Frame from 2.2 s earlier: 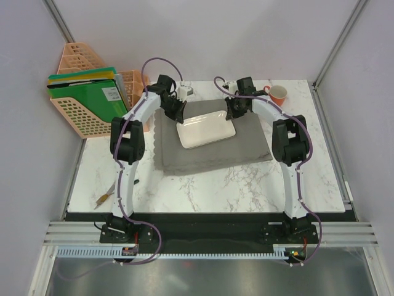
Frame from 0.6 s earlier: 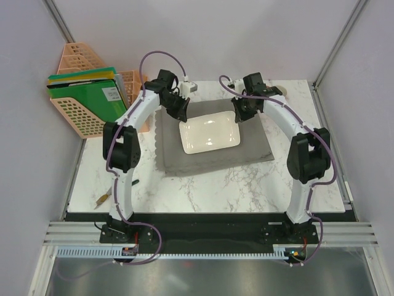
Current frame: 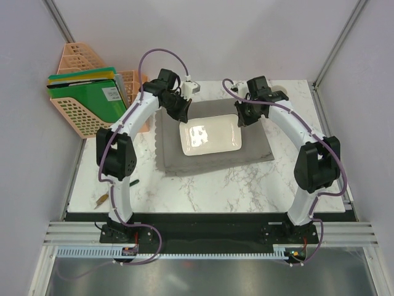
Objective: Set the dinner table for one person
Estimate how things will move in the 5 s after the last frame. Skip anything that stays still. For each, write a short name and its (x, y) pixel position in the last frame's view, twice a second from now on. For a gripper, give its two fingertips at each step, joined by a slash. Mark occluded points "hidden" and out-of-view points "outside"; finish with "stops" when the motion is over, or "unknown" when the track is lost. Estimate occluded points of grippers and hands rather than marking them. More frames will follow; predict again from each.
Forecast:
robot's left gripper: (187, 121)/(187, 121) (187, 122)/(187, 122) (189, 120)/(189, 120) (189, 120)/(189, 120) (188, 122)/(188, 122) (188, 125)/(188, 125) (189, 124)/(189, 124) (192, 123)/(192, 123) (189, 120)/(194, 124) (176, 106)/(188, 118) (183, 124)/(196, 135)
robot's right gripper: (239, 125)/(239, 125) (237, 127)/(237, 127) (239, 124)/(239, 124) (237, 123)/(237, 123) (236, 123)/(236, 123) (235, 125)/(235, 125) (236, 126)/(236, 126) (233, 130)/(233, 130) (231, 136)/(234, 135) (227, 129)/(241, 121) (226, 128)/(240, 121)

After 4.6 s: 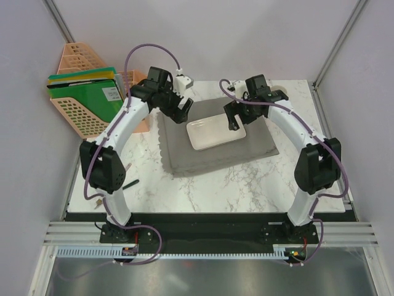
robot's left gripper: (173, 108)/(187, 120) (186, 128)/(199, 138) (184, 131)/(197, 140) (185, 133)/(198, 142) (184, 130)/(198, 139) (183, 131)/(197, 140) (182, 135)/(182, 135) (180, 145)/(180, 145) (180, 145)/(180, 145) (179, 141)/(179, 141) (179, 138)/(179, 138)
robot's right gripper: (231, 128)/(245, 119) (225, 122)/(239, 115) (231, 123)/(246, 117) (235, 129)/(250, 123) (236, 135)/(251, 129) (236, 137)/(251, 131) (251, 132)/(251, 132) (252, 130)/(252, 130) (253, 135)/(253, 135) (254, 141)/(254, 141) (254, 145)/(254, 145)

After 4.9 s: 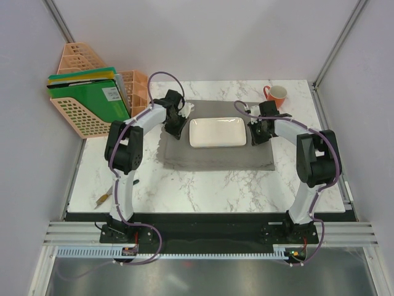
robot's left gripper: (179, 138)/(179, 138) (179, 139)/(179, 139) (178, 141)/(178, 141) (178, 141)/(178, 141) (168, 120)/(177, 125) (175, 135)/(188, 140) (179, 133)/(191, 138) (181, 132)/(192, 136) (185, 132)/(190, 134) (189, 133)/(189, 133) (189, 137)/(193, 138)
robot's right gripper: (254, 145)/(254, 145) (253, 144)/(253, 144) (253, 142)/(253, 142) (252, 142)/(252, 142) (252, 123)/(264, 118) (244, 138)/(250, 136) (240, 133)/(246, 131) (243, 131)/(249, 130) (243, 132)/(246, 131) stops

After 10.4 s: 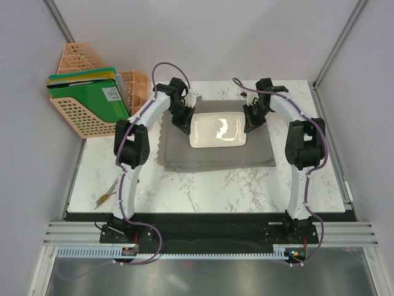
robot's left gripper: (190, 134)/(190, 134) (185, 123)/(196, 131) (182, 119)/(193, 127) (187, 132)/(196, 137) (181, 130)/(190, 133) (185, 131)/(192, 133) (191, 132)/(191, 132) stops
robot's right gripper: (245, 132)/(245, 132) (235, 131)/(248, 127) (238, 121)/(252, 115) (237, 129)/(250, 127) (238, 128)/(248, 128) (238, 128)/(244, 128) (241, 130)/(241, 130) stops

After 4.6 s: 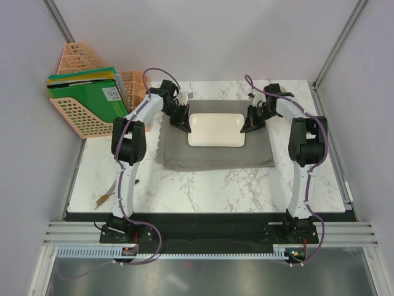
robot's left gripper: (191, 132)/(191, 132) (191, 131)/(191, 131) (191, 132)/(191, 132) (191, 133)/(191, 133) (191, 133)/(191, 133) (191, 132)/(191, 132) (190, 133)/(190, 133) (190, 134)/(190, 134) (189, 134)/(195, 135) (191, 136)/(201, 140) (190, 136)/(190, 136)
robot's right gripper: (242, 132)/(242, 132) (243, 130)/(243, 130) (243, 131)/(243, 131) (242, 133)/(242, 133) (242, 132)/(242, 132) (242, 132)/(242, 132) (241, 132)/(241, 132) (241, 132)/(241, 132) (238, 131)/(242, 131) (232, 131)/(242, 131) (241, 133)/(241, 133)

